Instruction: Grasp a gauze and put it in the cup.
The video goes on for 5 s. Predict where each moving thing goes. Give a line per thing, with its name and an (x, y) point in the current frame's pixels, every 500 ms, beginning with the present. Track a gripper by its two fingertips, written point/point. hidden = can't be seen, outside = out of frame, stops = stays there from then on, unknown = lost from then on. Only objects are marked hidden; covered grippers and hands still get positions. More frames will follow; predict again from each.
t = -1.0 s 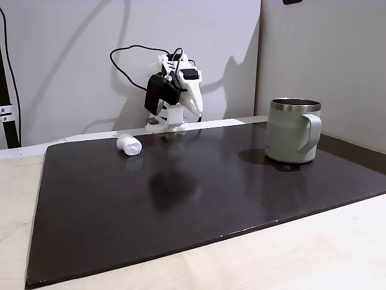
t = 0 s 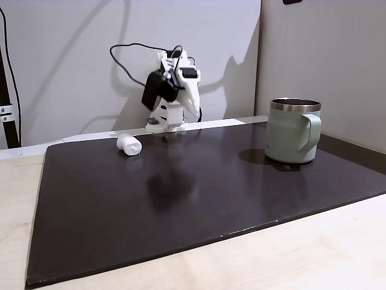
white gauze roll: (129, 144) (129, 144) (129, 144) (129, 144) (129, 144) (129, 144) (128, 145) (125, 145) (123, 146) (120, 145) (119, 135)
white robot gripper: (195, 117)/(198, 117) (188, 80)/(192, 80) (165, 63)/(173, 61) (140, 72)/(161, 77) (127, 91)/(149, 94) (115, 111)/(136, 111) (112, 125)/(134, 124) (112, 136)/(136, 135) (113, 147)/(138, 146) (113, 150)/(132, 149) (113, 141)/(130, 140)

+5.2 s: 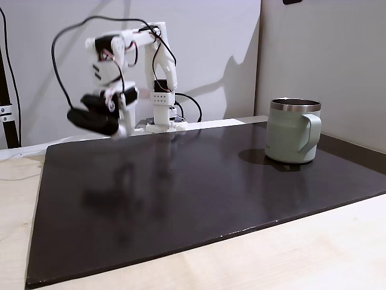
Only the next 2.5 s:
white gauze roll: (119, 129) (125, 87) (153, 60) (211, 59) (264, 69) (285, 76)
white robot gripper: (113, 137)/(131, 135) (120, 96)/(137, 98) (148, 69)/(165, 73) (208, 67)/(226, 71) (262, 77)/(279, 78) (282, 83)/(300, 84)

